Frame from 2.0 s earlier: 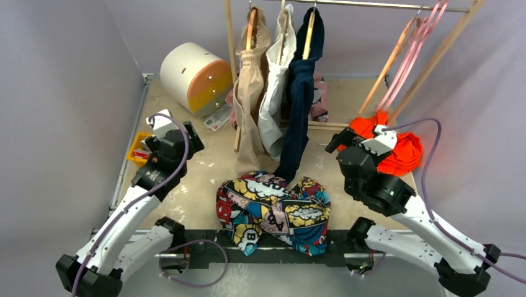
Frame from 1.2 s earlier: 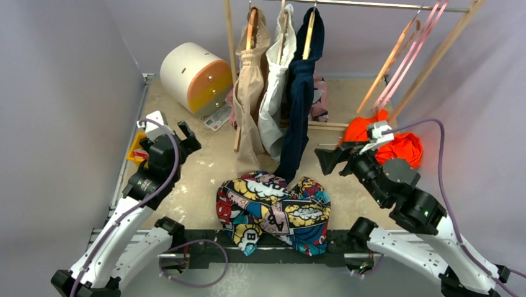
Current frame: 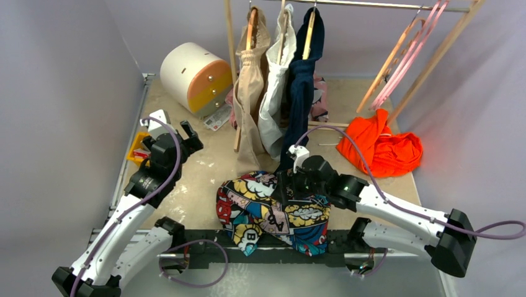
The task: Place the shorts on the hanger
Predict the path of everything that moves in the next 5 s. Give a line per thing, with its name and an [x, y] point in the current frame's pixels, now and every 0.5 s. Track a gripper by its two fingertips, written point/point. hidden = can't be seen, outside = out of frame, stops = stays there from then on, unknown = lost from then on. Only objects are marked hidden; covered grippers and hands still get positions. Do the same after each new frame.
colorful comic-print shorts: [273, 211] [273, 211] [274, 205] [273, 208] [271, 215] [269, 220] [268, 222] [268, 222] [268, 221] [267, 219] [263, 208]
robot's right gripper: [272, 196]/[289, 187] [278, 200]/[279, 200] [277, 167]/[277, 167] [274, 171]/[274, 171] [264, 206]/[264, 206] [248, 256]/[252, 242] [251, 220]/[264, 205] [262, 207]/[278, 201] [262, 201]/[274, 197] [262, 181]/[262, 181] [261, 162]/[261, 162]

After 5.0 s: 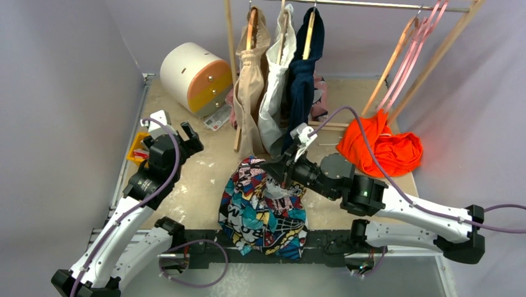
colorful comic-print shorts: [263, 209] [257, 192] [255, 200] [255, 203] [255, 203] [255, 203] [255, 203] [256, 202] stops
robot's left gripper: [172, 142]/[196, 134] [167, 142]/[191, 133] [165, 142]/[188, 132] [165, 142]/[189, 133] [190, 156]/[211, 149] [198, 173]/[218, 168] [202, 168]/[223, 164] [191, 154]/[214, 150] [188, 129]/[213, 129] [219, 143]/[237, 152] [214, 145]/[233, 154]
robot's right gripper: [261, 163]/[261, 163] [256, 146]/[256, 146] [247, 179]/[256, 169] [272, 185]/[283, 181] [287, 174]/[299, 176] [286, 171]/[297, 174] [287, 176]/[296, 179] [292, 170]/[292, 170] [284, 166]/[284, 166] [251, 165]/[251, 165] [250, 167]/[250, 167]

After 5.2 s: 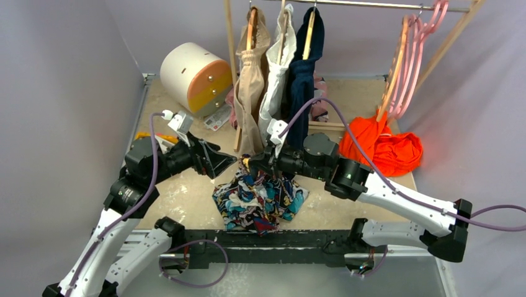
colorful comic-print shorts: [258, 199] [258, 199] [258, 198] [257, 198] [249, 191] [227, 174] [221, 174] [219, 172] [221, 170] [248, 189] [247, 199]
robot's left gripper: [220, 146]/[236, 157] [232, 157]/[243, 167] [234, 156]/[243, 164] [238, 161]/[239, 162] [227, 154]/[228, 155] [197, 137]/[198, 137] [196, 137]/[198, 137] [196, 137]/[197, 137] [174, 121]/[176, 120] [192, 140]/[193, 139] [200, 150]/[201, 150]
robot's right gripper: [248, 160]/[248, 160] [243, 159]/[243, 159] [238, 160]/[238, 160] [239, 158]/[239, 158] [252, 170]/[261, 154] [254, 203]/[261, 192] [233, 212]/[242, 200] [230, 207]/[240, 197] [246, 162]/[246, 162] [271, 160]/[271, 160] [271, 173]/[271, 173]

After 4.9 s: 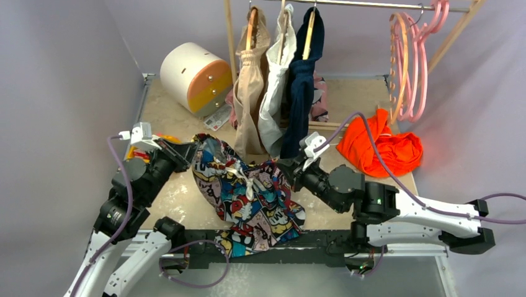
colorful comic-print shorts: [247, 197] [247, 208] [247, 204] [246, 204] [247, 203] [250, 200] [254, 200] [257, 203] stops
robot's left gripper: [197, 143]/[198, 142] [204, 164]/[205, 163] [200, 155]/[201, 155] [201, 155]/[202, 154] [201, 154]/[202, 154] [198, 152]/[199, 151] [209, 154]/[210, 154] [211, 158]/[222, 157] [216, 161]/[230, 160] [229, 174]/[243, 175] [234, 190]/[252, 196]
robot's right gripper: [275, 162]/[275, 162] [256, 216]/[256, 216] [257, 203]/[264, 192] [244, 210]/[254, 200] [243, 199]/[250, 194] [271, 165]/[271, 165] [298, 160]/[298, 160] [300, 160]/[300, 160] [295, 159]/[295, 159] [287, 158]/[287, 158] [294, 160]/[294, 160]

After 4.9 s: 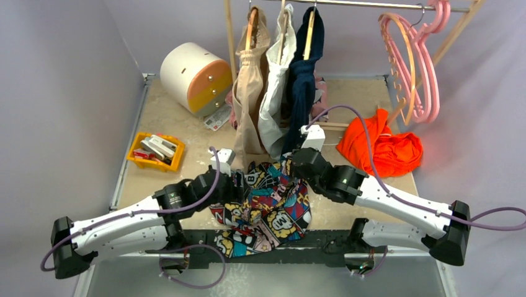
colorful comic-print shorts: [260, 205] [260, 205] [260, 205] [260, 205] [260, 205] [260, 205] [259, 204] [259, 205] [259, 205] [259, 205] [255, 178]
robot's left gripper: [234, 184]/[251, 188] [240, 197]/[260, 208] [238, 200]/[259, 211] [238, 201]/[257, 212] [242, 201]/[244, 202] [226, 168]/[227, 168] [215, 162]/[216, 162] [216, 162]/[218, 162] [216, 162]/[217, 162] [215, 161]/[216, 161] [215, 146]/[216, 146]
robot's right gripper: [294, 160]/[294, 160] [295, 160]/[295, 160] [295, 160]/[295, 160] [296, 160]/[296, 160] [295, 160]/[295, 160] [287, 163]/[287, 163] [273, 168]/[273, 168] [272, 179]/[281, 176] [271, 187]/[287, 180] [281, 192]/[292, 188] [286, 149]/[286, 149]

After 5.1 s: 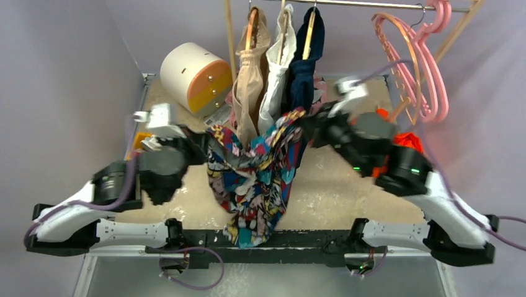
colorful comic-print shorts: [255, 174] [263, 171] [265, 137] [262, 143] [260, 153] [273, 176] [279, 186] stops
robot's left gripper: [207, 132]/[208, 132] [213, 138]/[214, 138] [198, 104]/[199, 104] [178, 99]/[179, 99] [194, 122]/[195, 123] [235, 170]/[236, 170] [241, 184]/[242, 185] [241, 188]/[252, 191] [242, 188]/[254, 194] [248, 189]/[251, 190] [210, 140]/[211, 141]
robot's right gripper: [299, 117]/[299, 117] [302, 117]/[302, 117] [324, 75]/[324, 75] [313, 75]/[313, 75] [317, 98]/[317, 98] [302, 148]/[302, 148] [312, 153]/[312, 153] [311, 155]/[311, 155] [310, 156]/[310, 155] [308, 156]/[308, 156] [318, 129]/[318, 129]

